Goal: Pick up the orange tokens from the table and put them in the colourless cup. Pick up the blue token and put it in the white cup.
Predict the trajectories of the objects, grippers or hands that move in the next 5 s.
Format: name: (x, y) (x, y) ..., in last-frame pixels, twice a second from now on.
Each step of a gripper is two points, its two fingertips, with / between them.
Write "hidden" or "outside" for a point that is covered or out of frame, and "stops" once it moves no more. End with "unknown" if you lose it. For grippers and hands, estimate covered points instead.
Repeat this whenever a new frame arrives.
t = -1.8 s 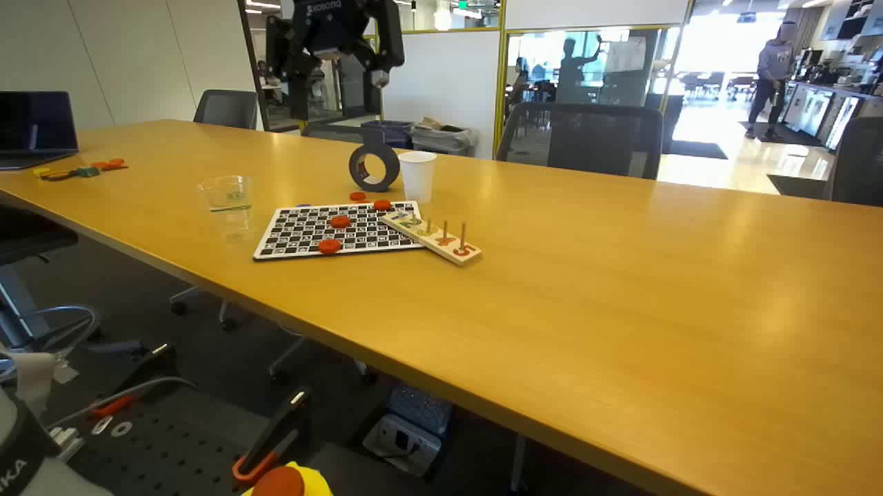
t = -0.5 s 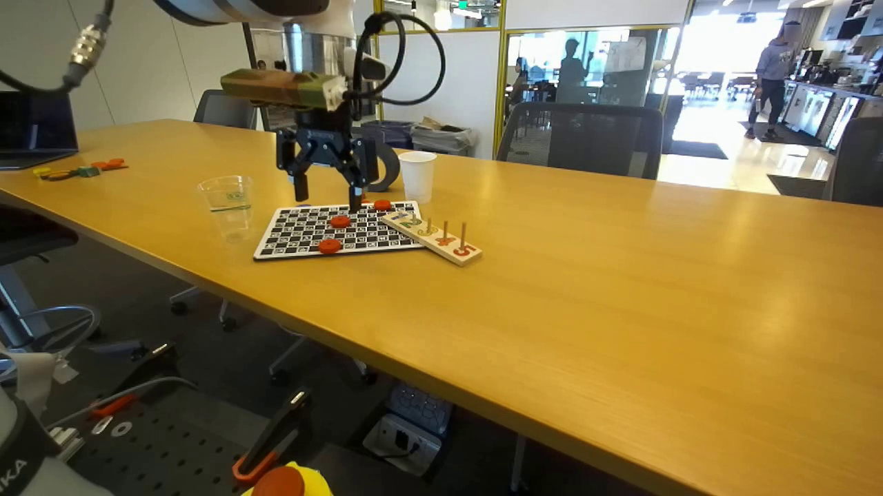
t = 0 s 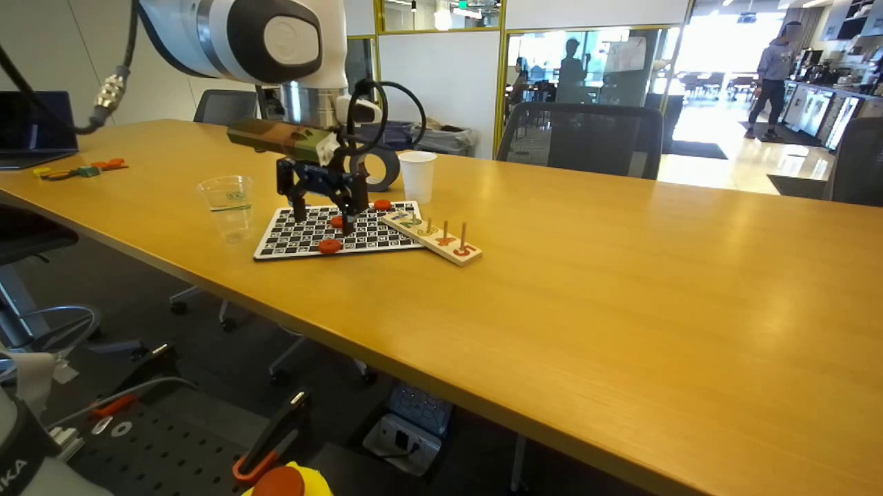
orange token: (330, 247) (330, 247) (330, 247) (330, 247) (331, 236) (332, 224) (294, 196) (252, 169) (235, 170) (230, 185) (231, 214)
gripper: (347, 233)/(303, 222) (345, 245)/(304, 234) (348, 252)/(310, 241) (349, 252)/(315, 242) (344, 249)/(327, 244) (346, 234)/(329, 230) (320, 182)/(301, 182) (263, 169)/(241, 170) (251, 169)/(227, 170) (243, 177)/(219, 177) (251, 174)/(208, 174)

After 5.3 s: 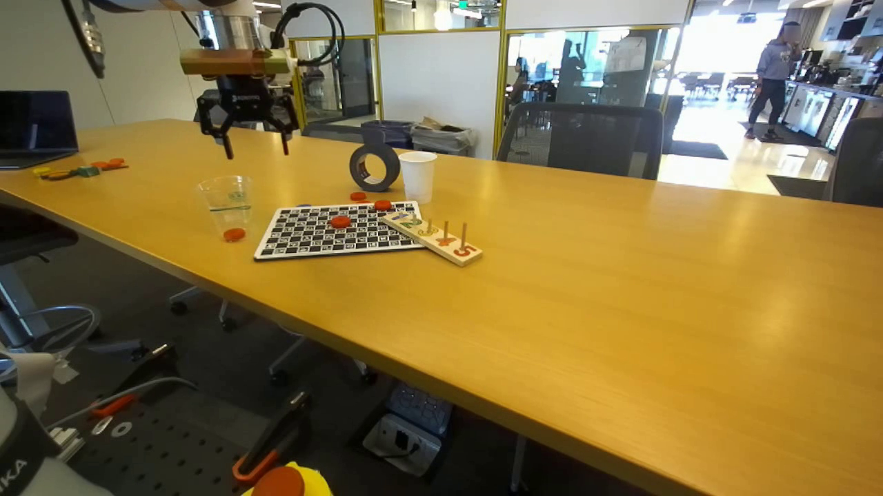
blue token: (304, 207) (304, 207) (304, 207) (304, 207) (304, 207) (304, 207) (304, 207) (305, 206) (314, 195) (341, 154) (382, 130)
gripper: (286, 153)/(235, 158) (322, 145)/(278, 153) (327, 175)/(287, 180) (326, 190)/(287, 193) (322, 195)/(283, 196) (323, 201)/(285, 202) (323, 206)/(285, 206) (318, 210)/(298, 210) (324, 204)/(306, 204) (352, 152)/(335, 153) (395, 124)/(378, 125)

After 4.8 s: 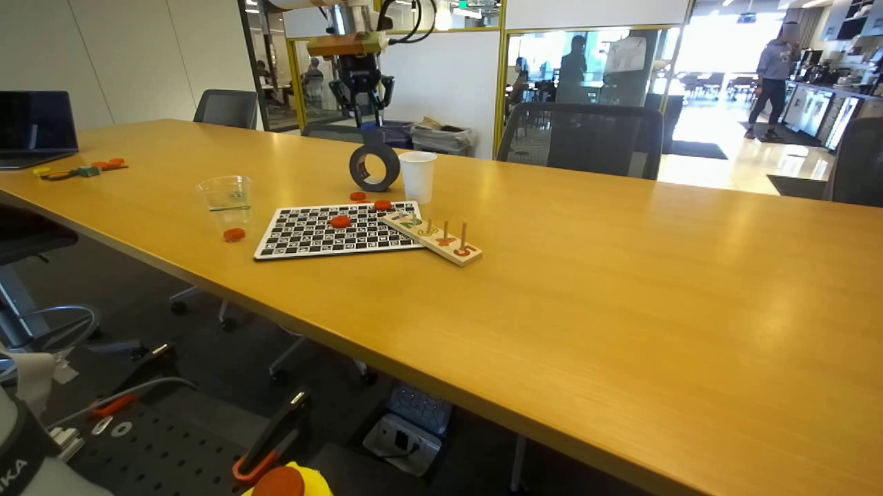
blue token: (368, 127) (401, 135) (419, 156) hidden hidden hidden hidden hidden hidden hidden hidden
gripper: (379, 127)/(362, 128) (414, 136)/(397, 137) (431, 154)/(412, 154) (429, 140)/(393, 141) (381, 147)/(346, 147) (374, 154)/(339, 154) (377, 142)/(341, 144) (369, 153)/(333, 156) (370, 169)/(334, 171) (373, 182)/(338, 183) (372, 195)/(337, 195)

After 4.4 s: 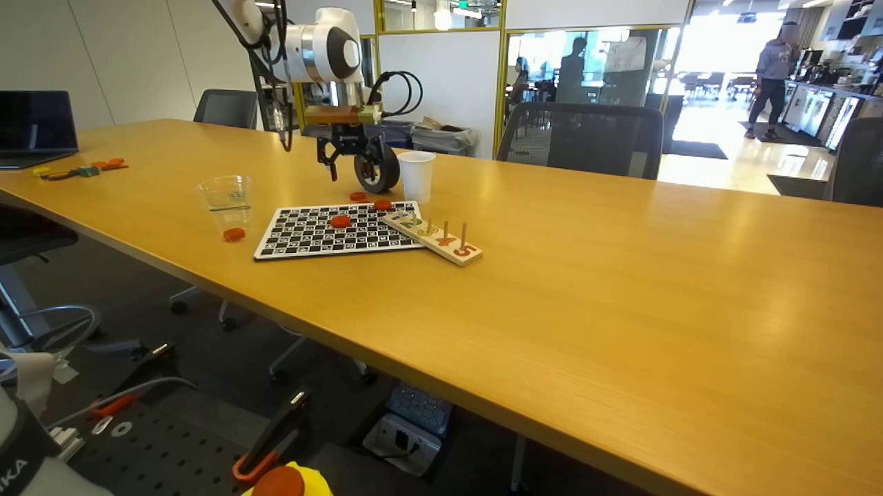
orange token: (357, 196) (357, 196) (357, 196) (357, 196) (355, 197) (338, 178) (310, 147) (267, 146) (243, 162) (241, 185) (242, 210)
gripper: (373, 180)/(337, 181) (372, 193)/(337, 193) (373, 197)/(339, 196) (373, 197)/(342, 196) (366, 197)/(351, 197) (359, 188)/(344, 188) (326, 148)/(308, 149) (279, 145)/(258, 146) (255, 164)/(233, 164) (244, 171)/(220, 171) (239, 172)/(214, 172)

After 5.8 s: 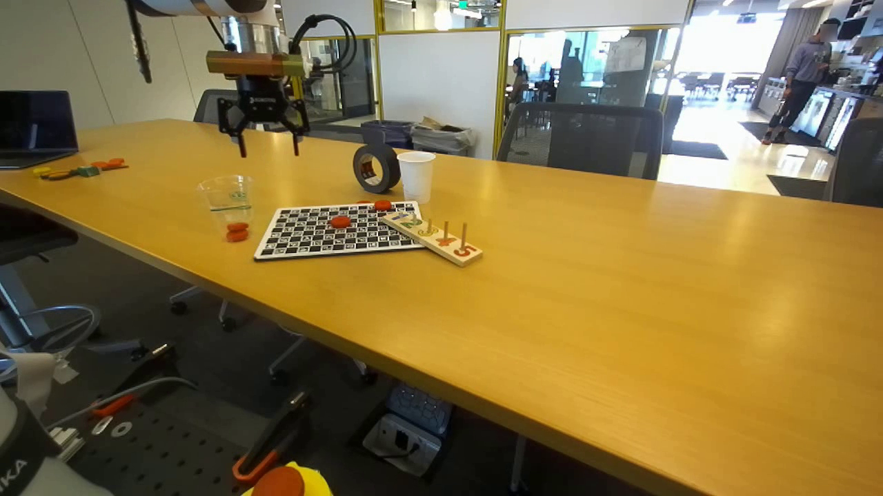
orange token: (364, 203) (364, 203) (364, 203) (364, 203) (364, 203) (364, 203) (364, 203) (363, 203) (345, 197) (305, 181) (264, 166)
gripper: (297, 154)/(249, 157) (346, 159)/(305, 164) (363, 177)/(325, 182) (368, 190)/(331, 194) (372, 200)/(335, 203) (378, 204)/(342, 206) (382, 206)/(350, 207) (374, 204)/(358, 205) (361, 199)/(344, 199) (310, 169)/(291, 170) (268, 154)/(247, 156)

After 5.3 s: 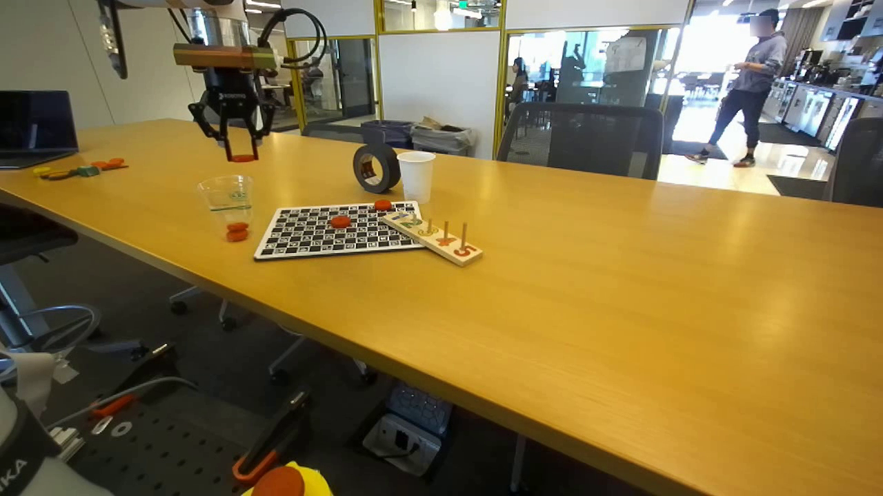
orange token: (243, 158) (239, 183) (235, 208) (235, 222) stops
gripper: (256, 159)/(234, 160) (243, 169)/(220, 169) (237, 175)/(213, 174) (279, 165)/(230, 163) (327, 160)/(283, 158) (341, 197)/(306, 190) (349, 216)/(320, 206) (352, 223)/(324, 212) (354, 224)/(326, 211) (352, 225)/(332, 216) (351, 224)/(338, 218)

